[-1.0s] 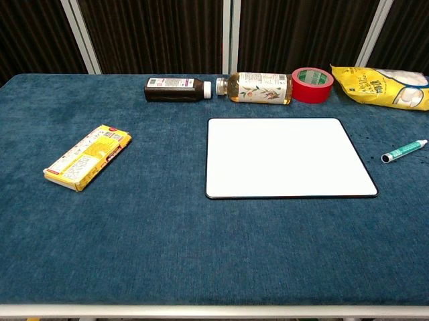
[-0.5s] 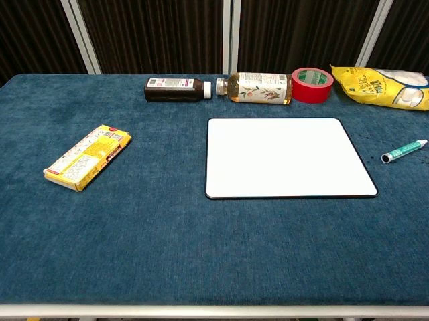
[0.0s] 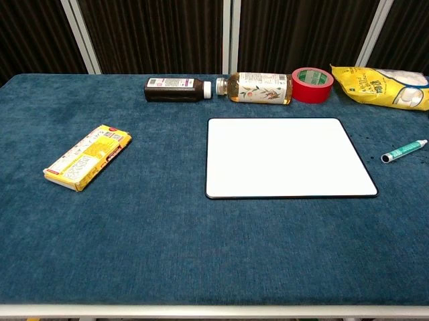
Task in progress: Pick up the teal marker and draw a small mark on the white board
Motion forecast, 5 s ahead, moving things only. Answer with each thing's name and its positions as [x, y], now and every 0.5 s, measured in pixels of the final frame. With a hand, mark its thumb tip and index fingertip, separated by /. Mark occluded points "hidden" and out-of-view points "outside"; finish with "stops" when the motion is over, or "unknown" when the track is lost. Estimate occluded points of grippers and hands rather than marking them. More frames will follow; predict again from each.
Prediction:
teal marker: [404, 151] [404, 151] [404, 151] [405, 151] [404, 148] [377, 120] [320, 98] [278, 110] [263, 117] [276, 119] [293, 111]
five-fingered robot hand: outside [412, 157]/[396, 141] [399, 157]/[388, 148] [398, 160]/[390, 153] [396, 155]/[389, 148] [371, 120]/[366, 109] [320, 88]/[321, 76] [279, 97]/[285, 89] [263, 104]/[269, 97] [281, 107]/[285, 99] [300, 100]/[303, 90]

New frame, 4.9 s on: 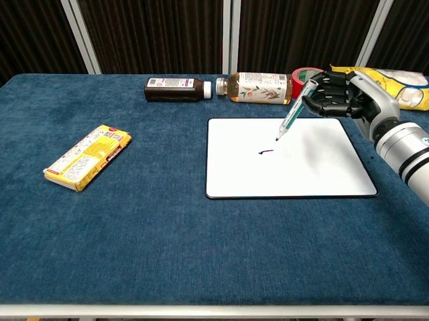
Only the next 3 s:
teal marker: [296, 110] [281, 117] [269, 123] [293, 114] [343, 93] [391, 110] [404, 143]
five-fingered robot hand: [304, 98]/[306, 89] [286, 106]/[290, 96] [280, 114]/[279, 106] [302, 106]/[298, 96] [349, 91]/[343, 79] [391, 115]/[382, 106] [406, 138]/[376, 114]

